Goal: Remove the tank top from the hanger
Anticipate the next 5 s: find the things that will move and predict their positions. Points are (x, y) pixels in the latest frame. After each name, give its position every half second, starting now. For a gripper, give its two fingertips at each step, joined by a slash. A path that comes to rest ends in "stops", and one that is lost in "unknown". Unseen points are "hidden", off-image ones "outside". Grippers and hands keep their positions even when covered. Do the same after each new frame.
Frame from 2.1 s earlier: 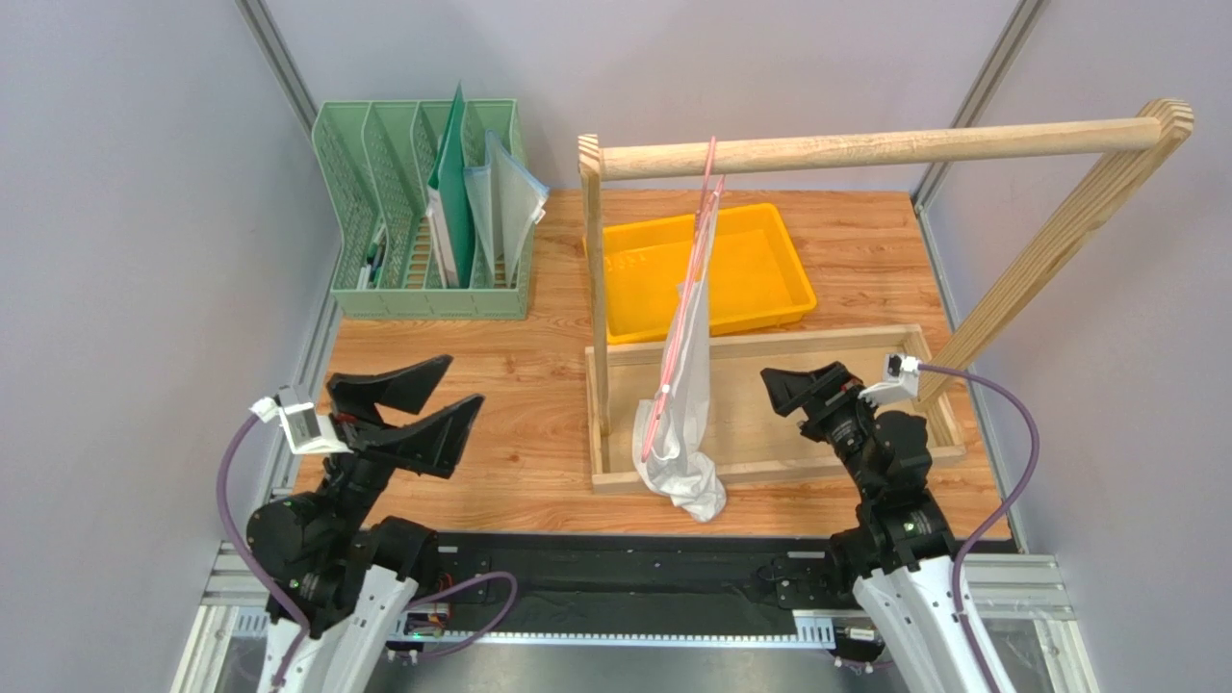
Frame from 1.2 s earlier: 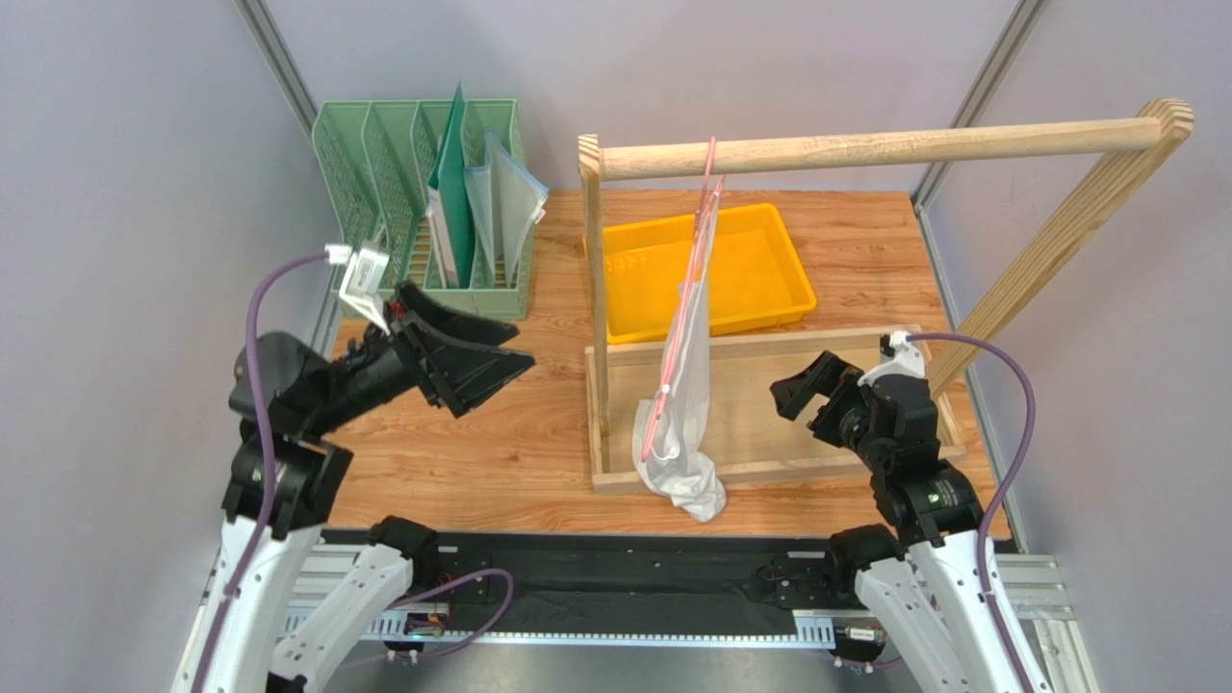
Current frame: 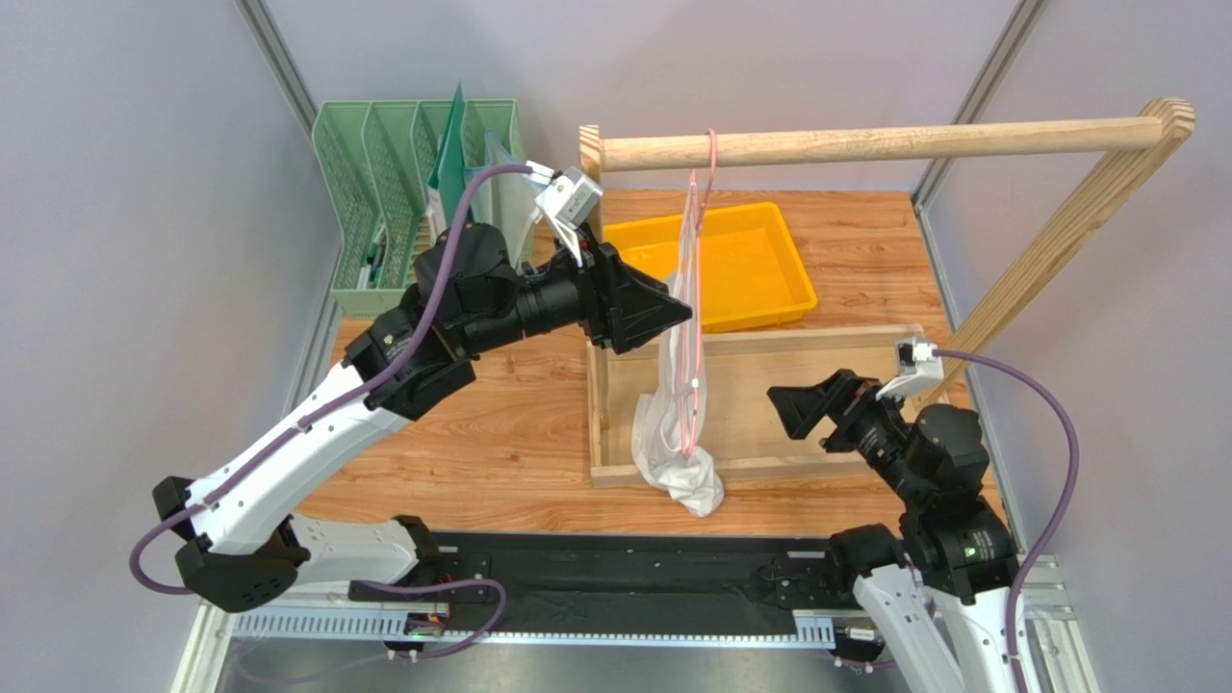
white tank top: (676, 414) (677, 413) (694, 404) (722, 391) (700, 397) (676, 405) stops
pink wire hanger: (695, 293) (695, 289) (705, 284) (728, 284) (714, 288) (692, 287) stops
robot's left gripper: (666, 289)/(688, 308) (685, 285)/(709, 301) (702, 280)/(709, 284) (703, 280)/(703, 280) (669, 270)/(669, 270) stops
robot's right gripper: (771, 390)/(814, 394) (771, 393)/(814, 396) (772, 396)/(815, 399) (773, 396)/(816, 399) (773, 396)/(816, 399) (770, 388)/(807, 386) (756, 333)/(779, 326) (702, 309)/(725, 304) (704, 285)/(726, 288) (695, 277)/(719, 282) (673, 248)/(689, 256)

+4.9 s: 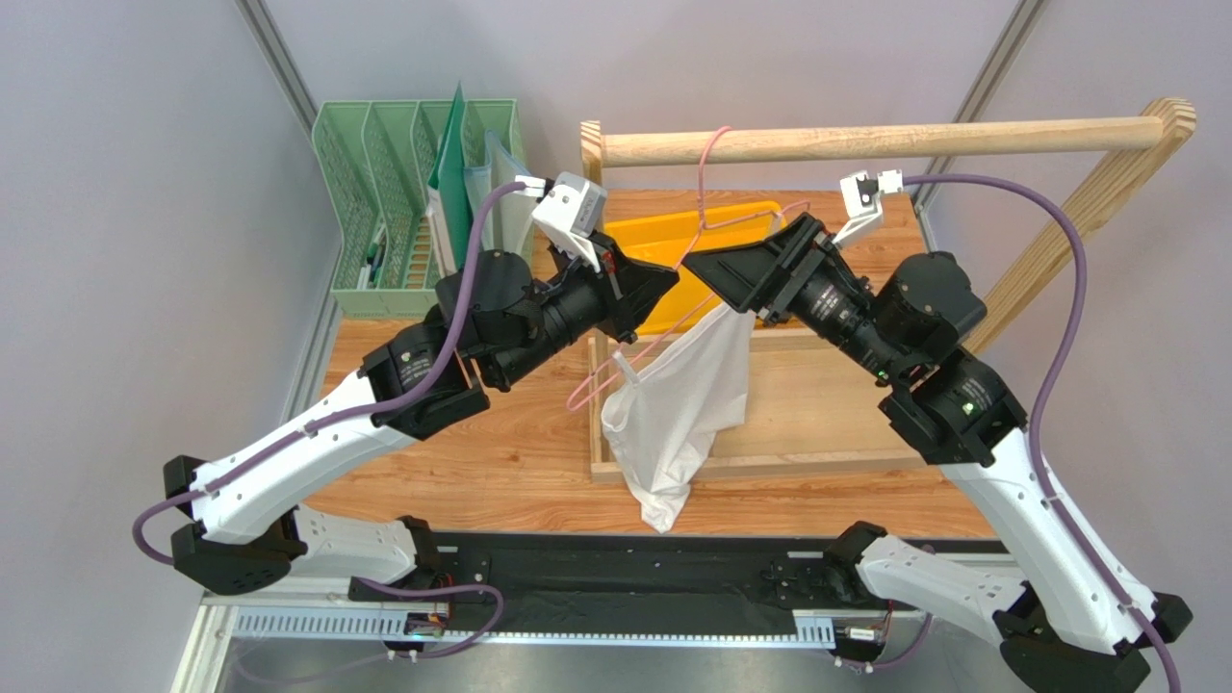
white tank top: (678, 400) (680, 400) (681, 400) (687, 399) (687, 397) (709, 396) (715, 408) (738, 437) (726, 444) stops
pink wire hanger: (693, 281) (695, 283) (699, 287) (701, 283) (697, 281) (706, 281) (715, 299) (734, 359) (717, 365) stops
robot's left gripper: (674, 273)/(674, 273) (677, 277)/(677, 277) (672, 280)/(672, 280) (644, 291)/(675, 317) (538, 294)/(566, 335) (509, 308)/(542, 350) (532, 305)/(564, 354) (630, 343)/(657, 390) (639, 355)/(666, 392) (636, 355)/(662, 389) (660, 364)/(681, 393)
robot's right gripper: (687, 255)/(704, 261) (663, 240)/(672, 247) (658, 243)/(658, 243) (658, 238)/(658, 238) (648, 237)/(648, 237) (632, 240)/(632, 240) (653, 266)/(653, 266) (677, 333)/(677, 333) (649, 339)/(649, 339) stops

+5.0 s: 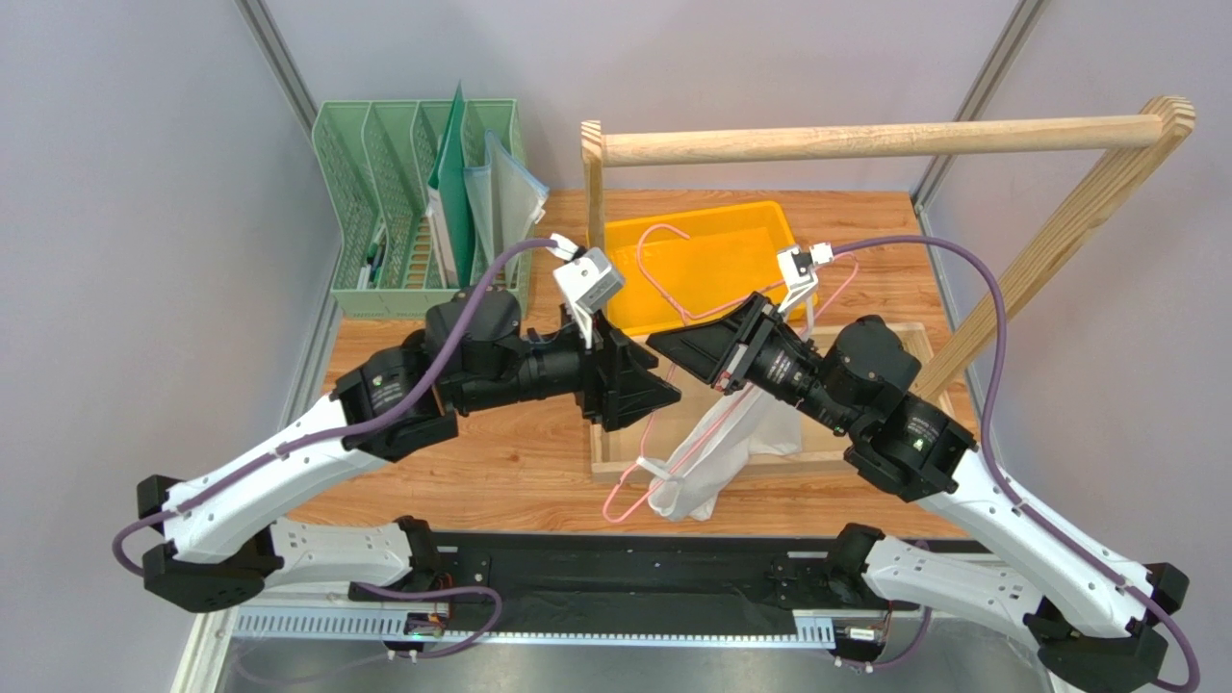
white tank top: (724, 445) (712, 452) (684, 437) (677, 443) (676, 448) (674, 450) (674, 450) (675, 449) (677, 449) (672, 459) (672, 463)
pink wire hanger: (718, 366) (720, 366) (667, 356) (644, 373) (635, 385) (631, 389) (629, 390) (617, 395) (596, 394) (620, 386) (651, 378)
robot's left gripper: (657, 363)/(678, 392) (681, 382)/(681, 382) (634, 373)/(634, 373) (611, 394)/(611, 394) (601, 408)/(601, 408) (596, 412)/(596, 412) (596, 414)/(596, 414) (588, 420)/(588, 420) (567, 421)/(567, 421) (589, 407)/(589, 407) (625, 397)/(625, 397)
robot's right gripper: (652, 338)/(652, 338) (659, 344)/(661, 344) (689, 387)/(717, 383) (745, 352)/(770, 348) (727, 329)/(743, 327) (723, 331)/(735, 329) (720, 336)/(730, 335) (737, 330)/(737, 330) (776, 321)/(776, 321) (747, 360)/(750, 360) (712, 371)/(742, 368)

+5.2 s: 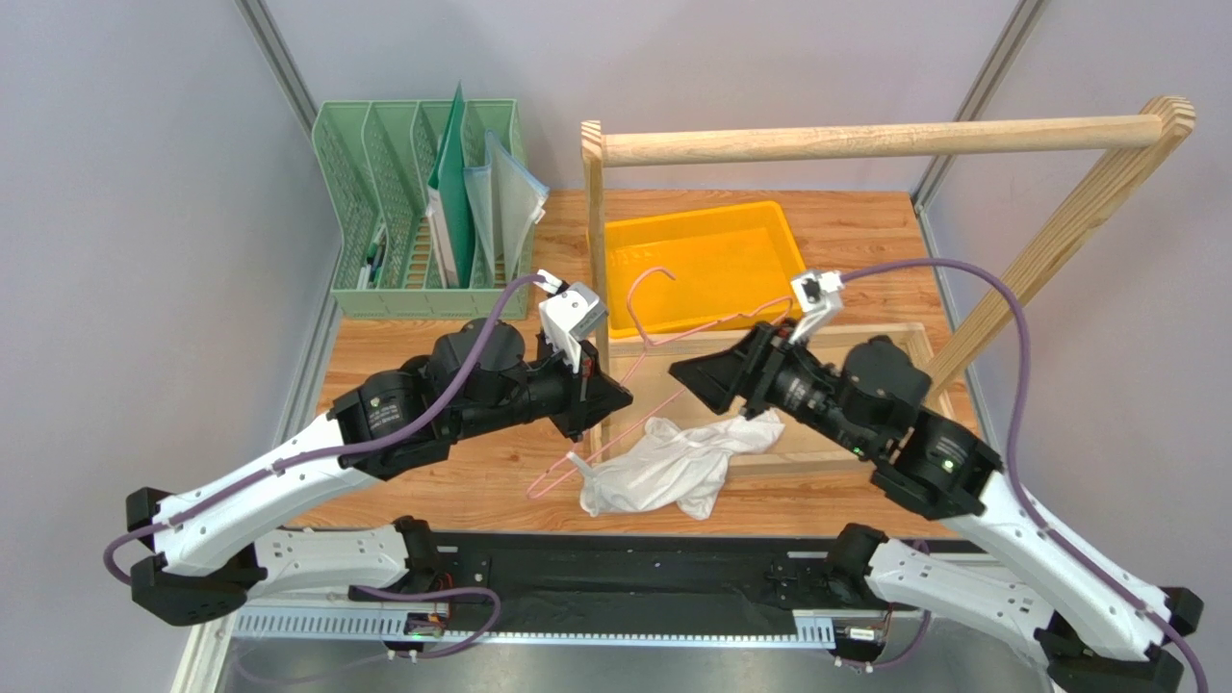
white tank top: (672, 464) (672, 464) (672, 464) (676, 466) (687, 464) (687, 464) (687, 466) (678, 466) (637, 469) stops
pink wire hanger: (660, 375) (662, 375) (673, 374) (706, 381) (732, 385) (732, 387) (733, 387) (752, 382) (783, 350) (790, 303) (773, 270)
robot's left gripper: (629, 396)/(629, 396) (632, 396)/(632, 396) (613, 394)/(624, 405) (537, 424)/(549, 444) (592, 451)/(600, 475) (632, 459)/(639, 486) (646, 462)/(647, 466) (618, 446)/(618, 446) (576, 426)/(576, 426) stops
robot's right gripper: (670, 367)/(693, 362) (628, 359)/(634, 358) (641, 354)/(641, 354) (676, 365)/(676, 365) (705, 371)/(705, 371) (706, 372)/(706, 372) (707, 371)/(707, 371) (726, 363)/(726, 363) (739, 325)/(739, 325) (762, 268)/(762, 268) (740, 228)/(740, 228)

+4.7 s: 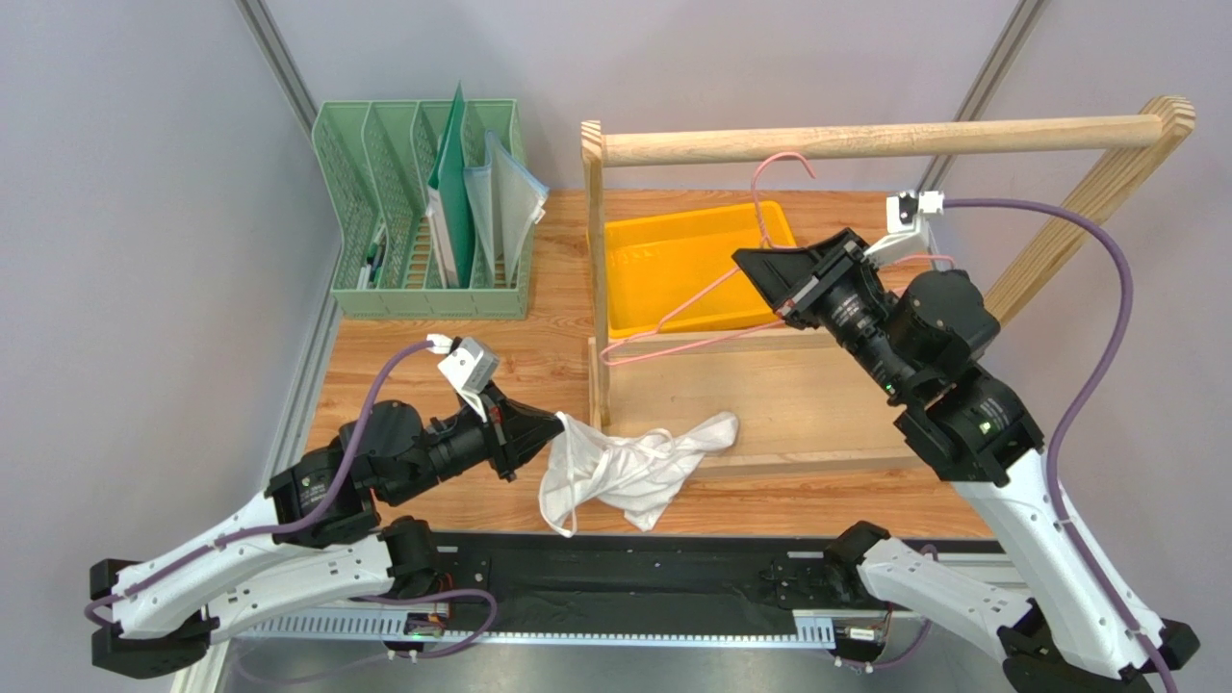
pink wire hanger: (778, 287) (770, 257) (764, 241) (783, 245) (792, 258) (785, 264) (793, 267) (798, 261) stops
robot's left gripper: (567, 420)/(567, 420) (572, 423)/(572, 423) (574, 425)/(574, 425) (574, 427)/(574, 427) (585, 427)/(585, 427) (594, 427)/(594, 427) stops
robot's right gripper: (742, 253)/(742, 253) (747, 215)/(747, 215) (745, 193)/(745, 193) (754, 219)/(748, 236) (779, 320)/(796, 341) (736, 393)/(770, 415) (662, 415)/(701, 418) (652, 443)/(690, 440) (645, 452)/(676, 448) (648, 448)/(653, 448) (671, 425)/(671, 425)

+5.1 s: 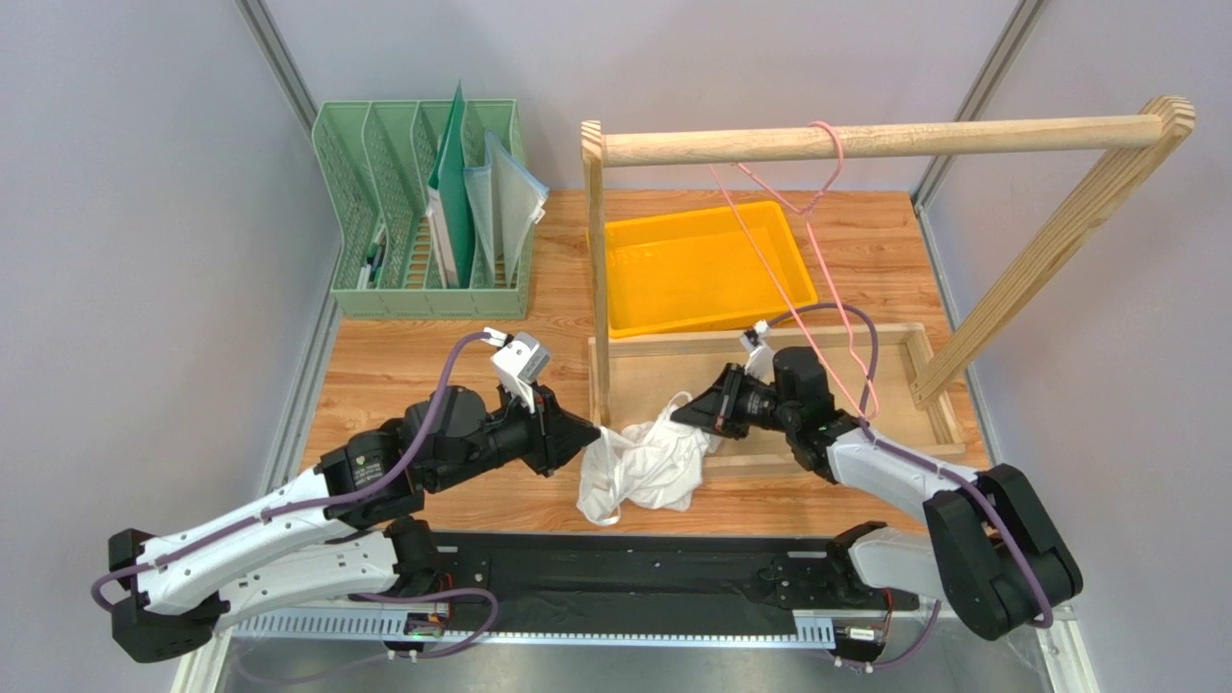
white tank top: (647, 462) (702, 426) (772, 278) (776, 225) (733, 223) (733, 219) (719, 250) (696, 285) stops
robot's left gripper: (593, 426)/(598, 429) (585, 422)/(600, 433) (572, 424)/(587, 435) (564, 435)/(580, 445) (558, 439)/(574, 448) (556, 440)/(571, 449) (551, 443)/(567, 451) (547, 447)/(561, 455) (545, 449)/(560, 457) (551, 458)/(566, 465) (564, 480)/(577, 485)
robot's right gripper: (675, 415)/(675, 415) (731, 350)/(731, 350) (800, 224)/(800, 224) (808, 152)/(808, 152) (776, 144)/(776, 144) (768, 128)/(768, 128) (729, 206)/(730, 207) (714, 249)/(734, 276) (744, 304)/(770, 332) (696, 404)/(727, 418) (692, 440)/(714, 442)

